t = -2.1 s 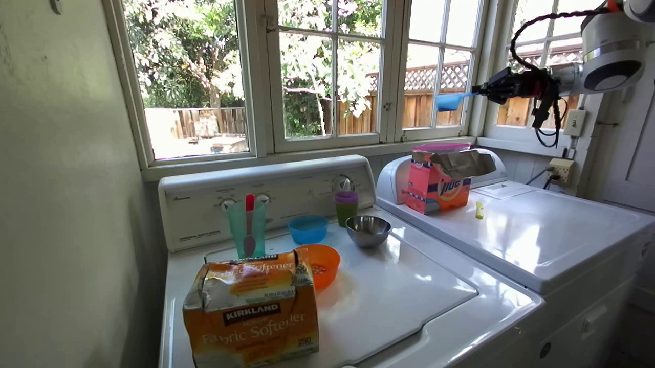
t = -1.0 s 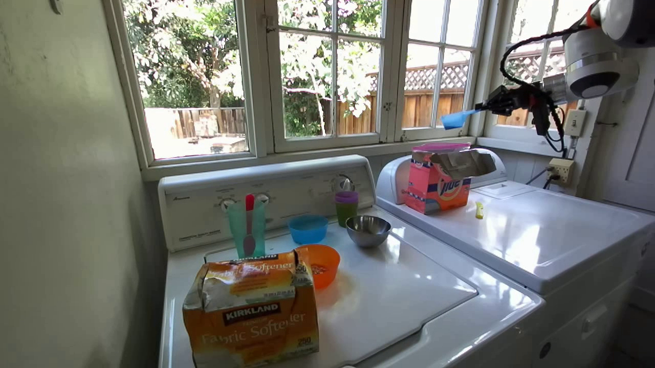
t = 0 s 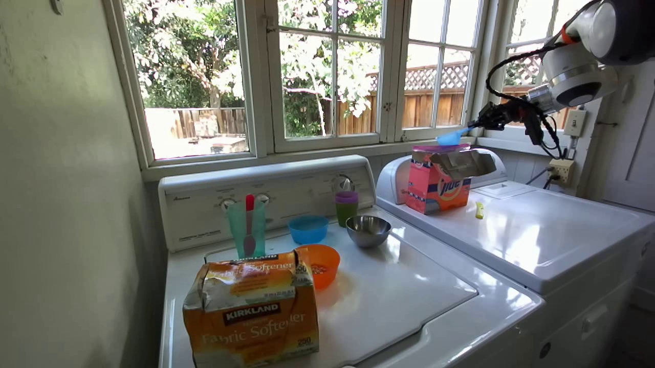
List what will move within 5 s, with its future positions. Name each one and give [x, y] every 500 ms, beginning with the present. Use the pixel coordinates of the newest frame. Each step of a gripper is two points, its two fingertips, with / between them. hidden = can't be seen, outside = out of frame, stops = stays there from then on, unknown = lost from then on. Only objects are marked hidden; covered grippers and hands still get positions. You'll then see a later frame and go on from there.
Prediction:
gripper: [468, 128]/[467, 128] [473, 119]/[473, 118] [472, 123]/[471, 122] [472, 128]/[471, 127] [473, 130]/[472, 130] [467, 132]/[467, 131] [467, 131]/[466, 131] [467, 132]/[466, 131] [466, 130]/[466, 129] [461, 131]/[461, 131] [456, 134]/[455, 134]

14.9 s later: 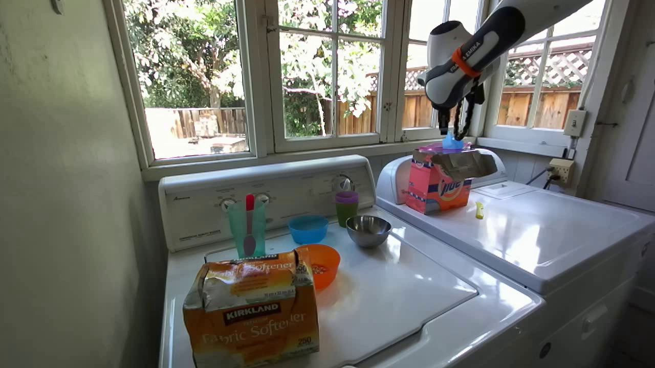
blue plastic scoop: [451, 144] [443, 141] [442, 134] [444, 127] [435, 113] [444, 130] [448, 130] [452, 129] [454, 139] [456, 152] [458, 170]
gripper: [444, 133]/[444, 133] [436, 129]/[436, 130] [435, 127]/[435, 128] [445, 109]/[444, 110] [443, 97]/[443, 97] [456, 116]/[456, 117] [465, 130]/[465, 130] [470, 118]/[470, 118] [472, 121]/[473, 121] [469, 141]/[470, 141] [469, 160]/[469, 160]

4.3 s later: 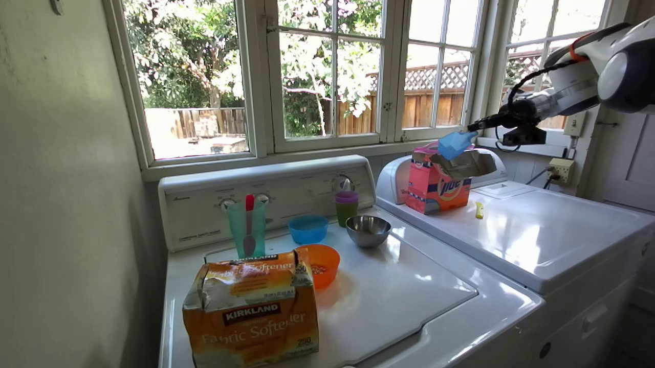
blue plastic scoop: [455, 144] [458, 162] [460, 179] [462, 196] [464, 203] [466, 211] [468, 218] stops
gripper: [469, 131]/[470, 131] [470, 152]/[471, 152] [468, 170]/[468, 169] [472, 183]/[472, 183] [477, 190]/[477, 190] [477, 196]/[478, 195] [471, 201]/[472, 201] [474, 204]/[477, 202] [477, 201]/[482, 196] [490, 182]/[489, 175] [497, 160]/[491, 154]

